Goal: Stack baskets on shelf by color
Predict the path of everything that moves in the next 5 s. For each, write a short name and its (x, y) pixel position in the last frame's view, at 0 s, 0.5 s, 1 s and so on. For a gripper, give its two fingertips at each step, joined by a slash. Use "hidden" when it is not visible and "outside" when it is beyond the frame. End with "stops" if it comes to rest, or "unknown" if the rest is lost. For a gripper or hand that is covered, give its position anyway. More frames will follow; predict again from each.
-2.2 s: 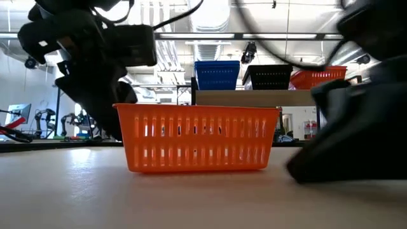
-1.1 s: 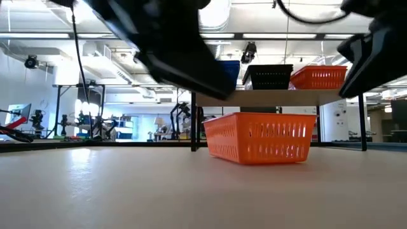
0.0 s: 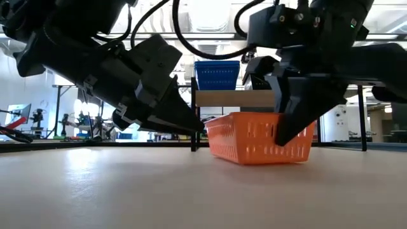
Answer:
orange plastic basket: (261, 138) (286, 96) (311, 55) (316, 52) (313, 68) (318, 75) stops
robot's left gripper: (192, 132)/(201, 129) (193, 139)/(200, 138) (207, 132)/(216, 129) (221, 117)/(230, 112) (225, 112)/(235, 106) (225, 112)/(235, 106) (224, 49)/(232, 40) (196, 51)/(202, 48) (191, 50)/(197, 49) (198, 58)/(204, 57) (200, 53)/(205, 52)
robot's right gripper: (280, 132)/(279, 131) (335, 4)/(335, 5) (321, 28)/(321, 28) (318, 55)/(318, 55) (321, 60)/(319, 60) (325, 53)/(320, 54) (324, 51)/(321, 55) (335, 45)/(333, 48) (322, 41)/(322, 41) (309, 68)/(309, 68) (308, 64)/(308, 64)

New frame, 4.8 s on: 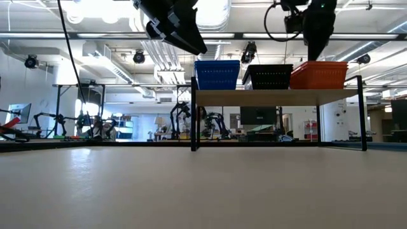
orange plastic basket: (319, 74) (319, 74) (319, 74) (317, 74) (316, 74) (312, 74) (308, 74) stops
stack of orange baskets: (319, 78) (319, 78) (319, 78) (317, 78) (315, 78) (312, 78) (308, 78) stops
robot's left gripper: (200, 53)/(205, 52) (198, 55)/(204, 54) (202, 55)/(208, 53) (202, 54)/(208, 52) (202, 54)/(208, 52) (203, 52)/(208, 50) (202, 53)/(207, 51) (202, 52)/(207, 50) (198, 51)/(203, 49) (179, 52)/(185, 52) (194, 64)/(195, 64)
robot's right gripper: (308, 64)/(308, 64) (319, 54)/(319, 54) (307, 70)/(307, 70) (294, 72)/(294, 72) (295, 71)/(295, 71) (289, 83)/(289, 83) (284, 77)/(284, 77) (281, 74)/(281, 74) (282, 59)/(282, 59) (289, 40)/(289, 40) (320, 26)/(320, 26)

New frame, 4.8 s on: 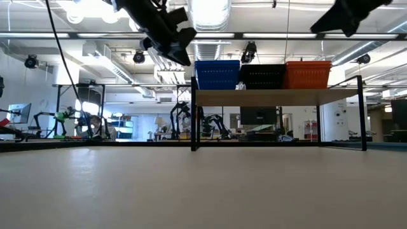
robot's left gripper: (186, 64)/(189, 64) (200, 59)/(200, 59) (190, 61)/(191, 61) (203, 62)/(204, 62) (198, 34)/(198, 34) (192, 48)/(192, 48) (144, 64)/(144, 64) (115, 80)/(115, 80) (106, 69)/(105, 69) stops
robot's right gripper: (310, 28)/(310, 28) (319, 32)/(319, 32) (320, 50)/(320, 50) (326, 66)/(326, 66) (351, 74)/(351, 74) (338, 51)/(338, 51) (338, 44)/(338, 44) (338, 48)/(338, 48) (338, 53)/(338, 53) stops

